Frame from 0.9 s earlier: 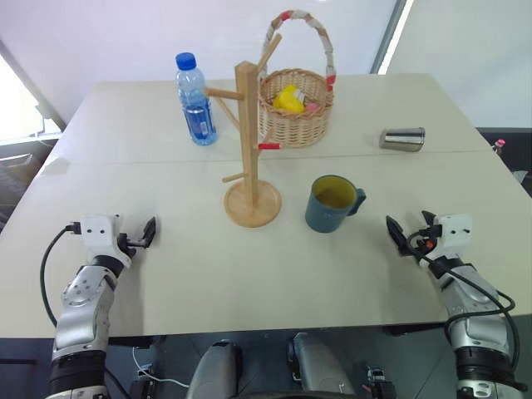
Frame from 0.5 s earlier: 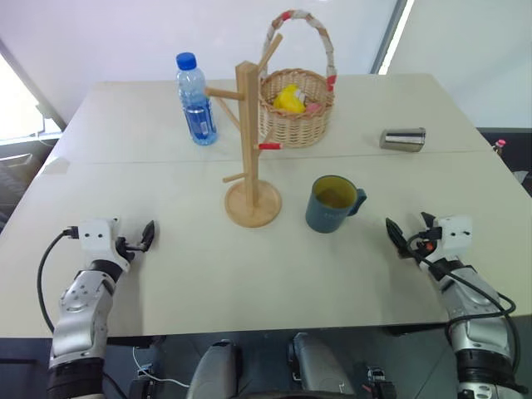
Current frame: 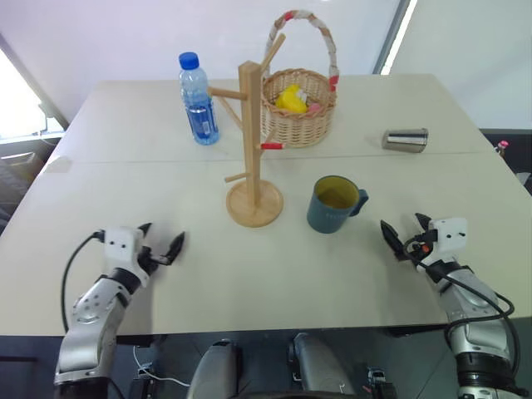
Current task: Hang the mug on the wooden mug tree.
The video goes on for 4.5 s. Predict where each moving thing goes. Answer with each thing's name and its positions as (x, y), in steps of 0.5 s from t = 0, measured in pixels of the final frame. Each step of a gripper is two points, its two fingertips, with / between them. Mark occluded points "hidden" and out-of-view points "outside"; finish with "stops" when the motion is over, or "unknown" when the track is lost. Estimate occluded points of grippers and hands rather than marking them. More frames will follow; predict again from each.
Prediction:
blue mug with yellow-green interior: (333, 204) (333, 204) (331, 203) (328, 203) (329, 205) (304, 201) (286, 187) (270, 175) (261, 176) (268, 179)
left gripper: (152, 223)/(185, 232) (217, 231)/(242, 256) (219, 229)/(244, 254) (222, 226)/(246, 253) (217, 223)/(242, 249) (201, 209)/(227, 233) (196, 200)/(222, 226) (196, 193)/(222, 222) (200, 189)/(226, 219) (194, 192)/(222, 219)
right gripper: (381, 220)/(416, 213) (363, 211)/(397, 198) (352, 209)/(383, 192) (342, 206)/(369, 186) (345, 200)/(354, 191) (322, 175)/(326, 167) (300, 156)/(303, 148) (280, 145)/(283, 137) (272, 149)/(277, 137) (318, 141)/(333, 117)

